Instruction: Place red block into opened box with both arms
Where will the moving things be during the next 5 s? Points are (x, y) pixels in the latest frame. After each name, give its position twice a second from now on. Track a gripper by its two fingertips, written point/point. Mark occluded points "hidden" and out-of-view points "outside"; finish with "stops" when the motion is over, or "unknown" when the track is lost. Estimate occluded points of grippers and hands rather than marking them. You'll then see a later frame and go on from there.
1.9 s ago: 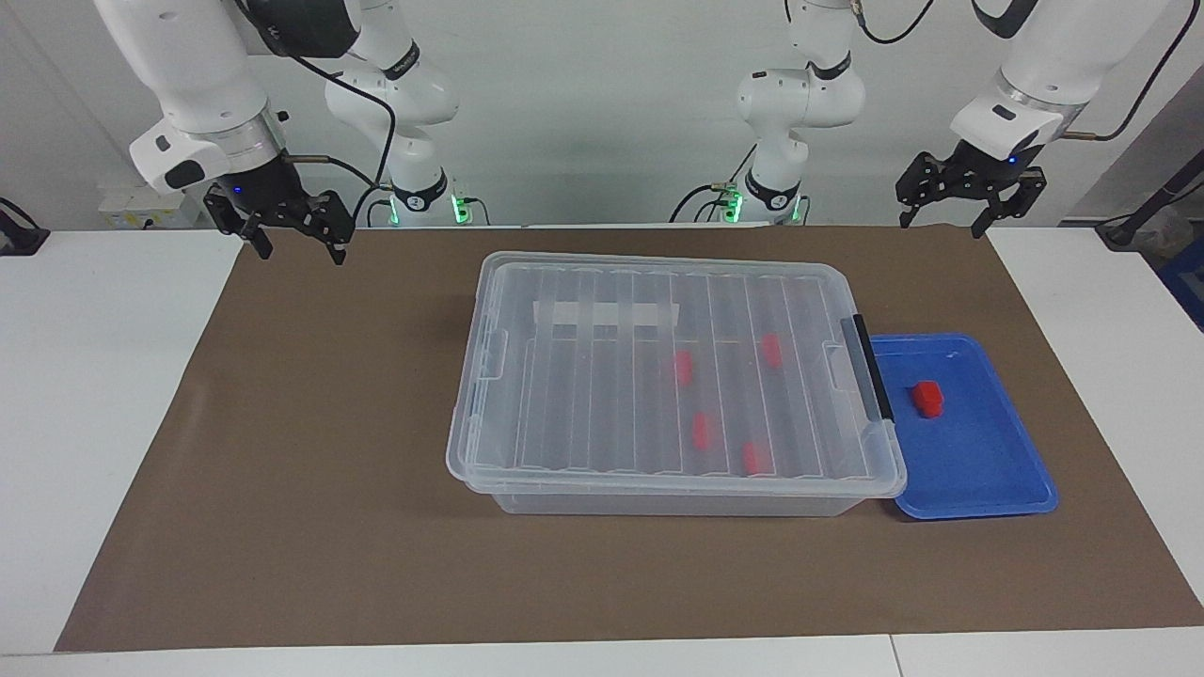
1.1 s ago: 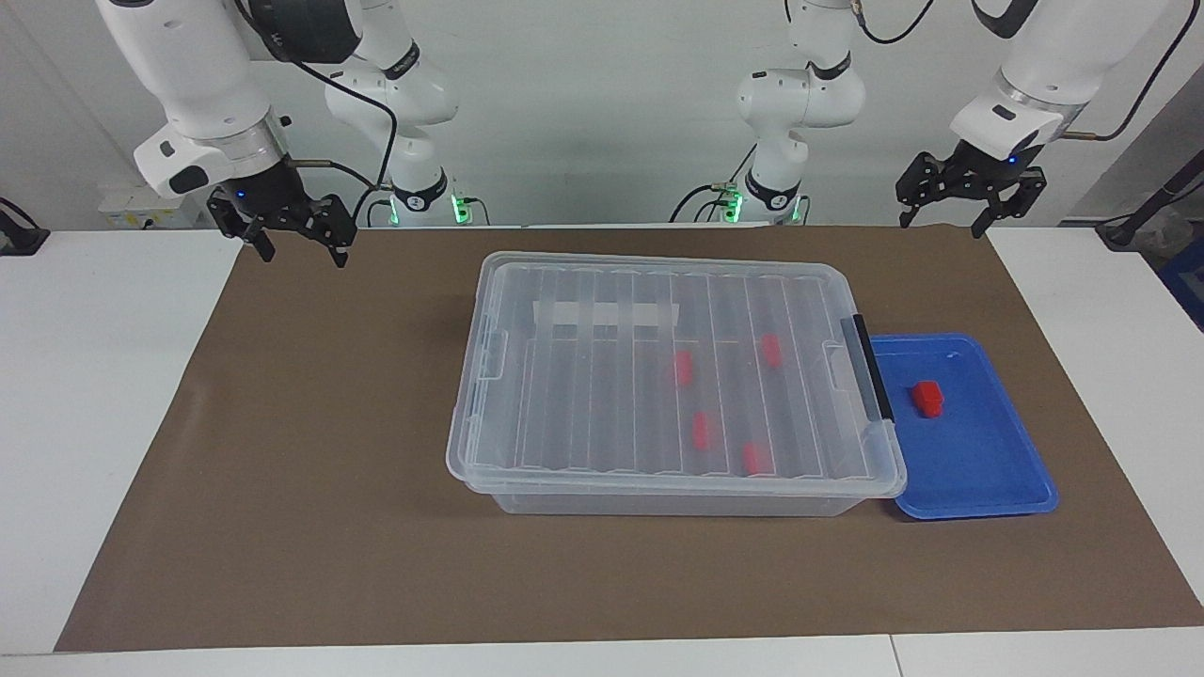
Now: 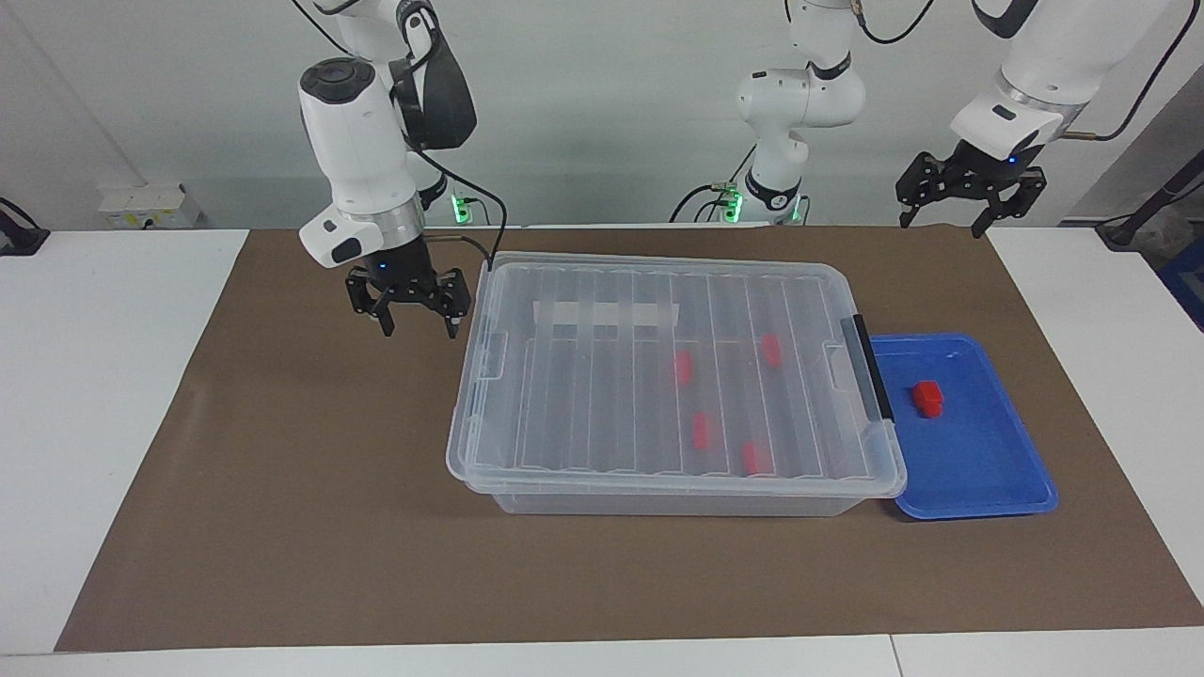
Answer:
clear plastic lid: (668, 369) (668, 369) (668, 369) (662, 367) (592, 365) (546, 365) (517, 364) (497, 363) stops
robot's left gripper: (909, 223)/(976, 231) (909, 223)/(976, 231) (909, 223)/(976, 231) (909, 223)/(976, 231) (909, 223)/(976, 231) (909, 223)/(976, 231) (909, 223)/(976, 231) (909, 223)/(976, 231) (909, 222)/(975, 231) (938, 231)/(1004, 236) (937, 314)/(996, 314)
robot's right gripper: (393, 332)/(452, 334) (421, 332)/(478, 333) (423, 332)/(479, 333) (419, 331)/(476, 329) (354, 339)/(411, 330) (313, 342)/(373, 328) (275, 343)/(336, 327) (264, 343)/(325, 327) (288, 316)/(353, 312) (295, 278)/(362, 286) (268, 256)/(333, 268)

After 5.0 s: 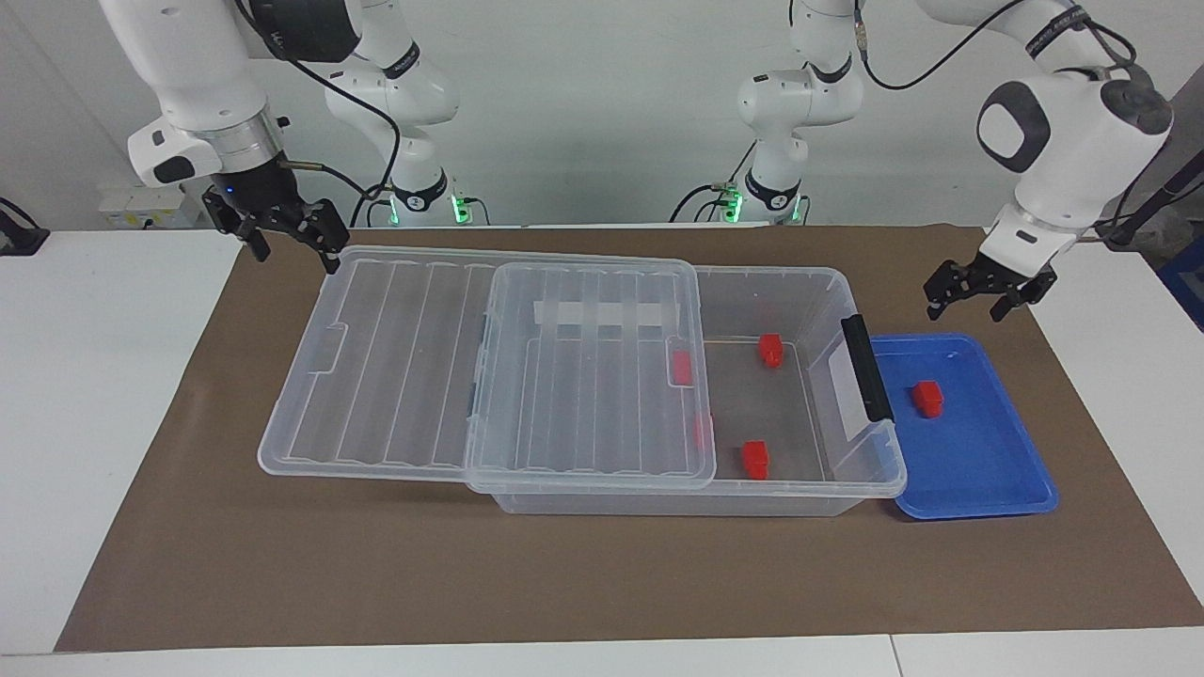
red block: (927, 399) (927, 399) (927, 399) (927, 399) (930, 401) (951, 386) (899, 340) (813, 359) (783, 384) (770, 392) (759, 402)
robot's left gripper: (937, 317)/(995, 317) (915, 369)/(968, 368) (912, 391)/(963, 392) (910, 395)/(958, 396) (920, 401)/(942, 401) (942, 382)/(962, 383) (920, 323)/(941, 320) (795, 352)/(815, 347) (766, 389)/(784, 385) (758, 395)/(776, 391) (744, 405)/(761, 402)

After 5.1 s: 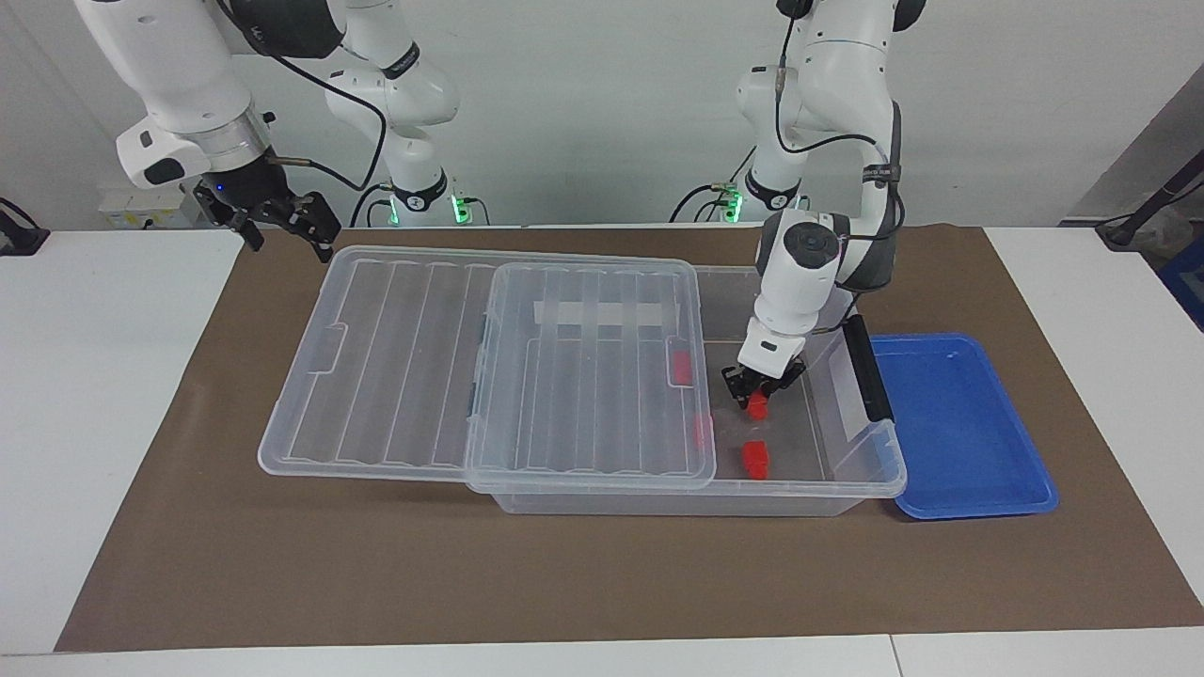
clear plastic lid: (497, 363) (497, 363) (497, 363) (497, 363) (497, 363) (497, 363) (501, 363) (530, 364) (579, 365) (629, 367) (667, 369)
robot's left gripper: (744, 407)/(761, 403) (745, 408)/(762, 404) (744, 411)/(775, 404) (780, 371)/(826, 359) (889, 290)/(951, 283) (885, 283)/(947, 277) (887, 282)/(949, 275) (888, 279)/(950, 273) (899, 280)/(961, 272) stops
robot's right gripper: (261, 245)/(325, 256) (263, 241)/(327, 252) (281, 265)/(313, 271) (285, 308)/(285, 308) (267, 333)/(267, 333) (276, 338)/(277, 339) (296, 345)/(297, 345) (325, 347)/(326, 347) (377, 344)/(378, 344) (431, 336)/(432, 336) (469, 326)/(470, 326)

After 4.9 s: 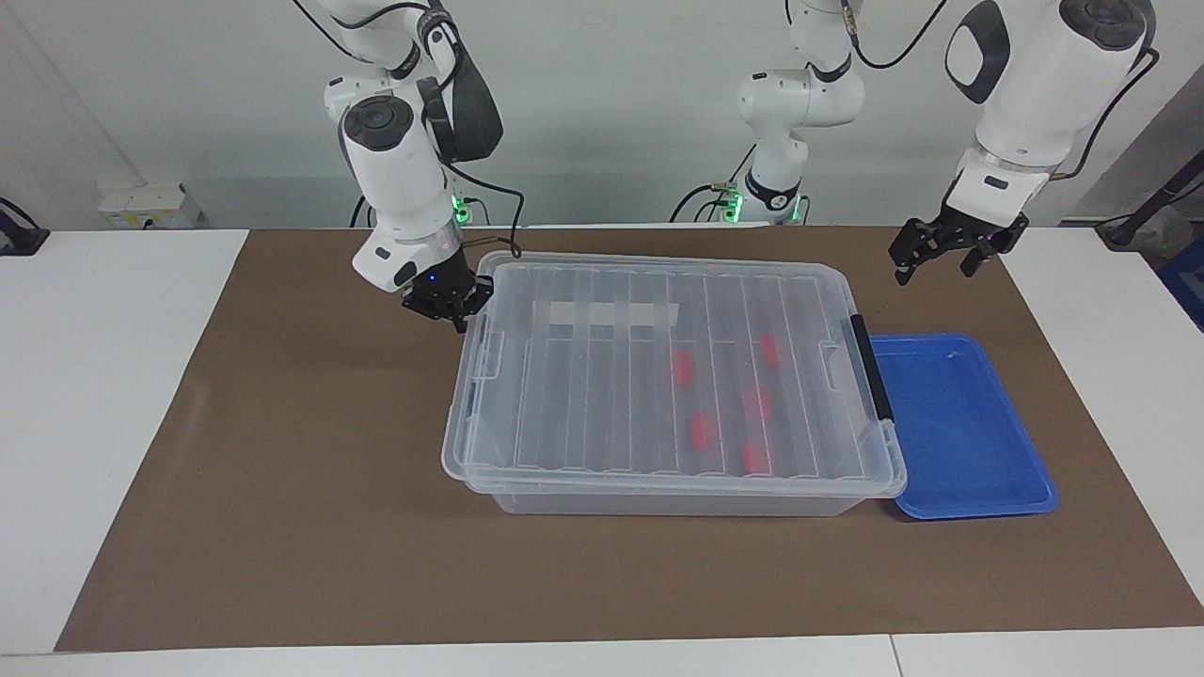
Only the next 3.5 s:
robot's right gripper: (462, 328)/(463, 328) (473, 324)/(474, 324) (400, 316)/(419, 315) (292, 303)/(354, 310) (259, 266)/(326, 273) (264, 246)/(330, 255) stops

